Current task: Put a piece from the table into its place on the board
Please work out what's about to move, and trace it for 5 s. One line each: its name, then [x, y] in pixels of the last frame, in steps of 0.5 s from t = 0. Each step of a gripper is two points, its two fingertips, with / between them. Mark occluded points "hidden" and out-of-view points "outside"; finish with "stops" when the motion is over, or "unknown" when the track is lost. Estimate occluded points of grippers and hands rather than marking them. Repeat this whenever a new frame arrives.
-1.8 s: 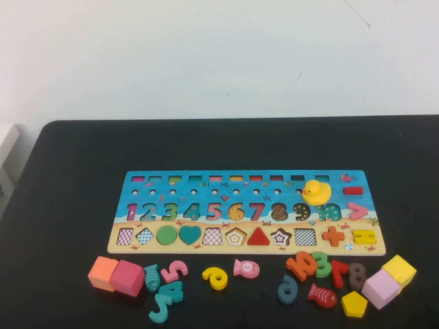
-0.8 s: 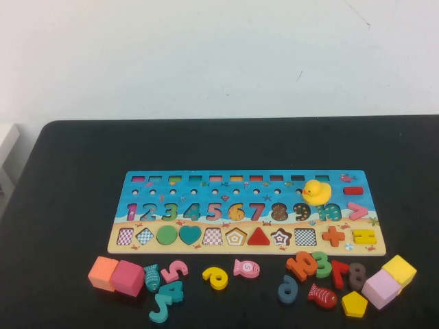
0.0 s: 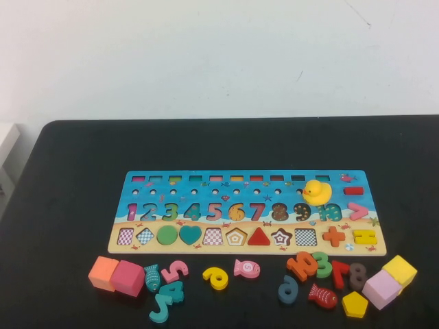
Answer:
black robot gripper: outside outside outside [338, 306]/[347, 317] [332, 313]/[351, 321] [331, 316]/[355, 322] [335, 312]/[356, 319] [329, 302]/[347, 309] [279, 264]/[296, 269] [238, 235]/[254, 237] [231, 236]/[247, 239]

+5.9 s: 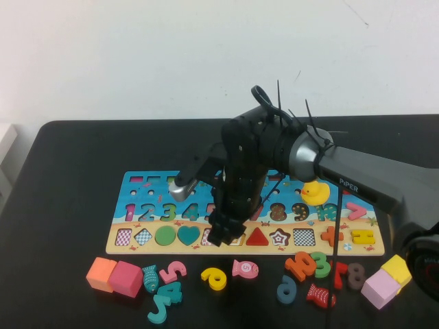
black robot gripper: [217, 239]/[234, 241] [217, 242]/[234, 244] [213, 231]/[230, 234] [214, 185]/[228, 193] [263, 132]/[274, 145] [328, 127]/[338, 143] outside outside outside outside outside

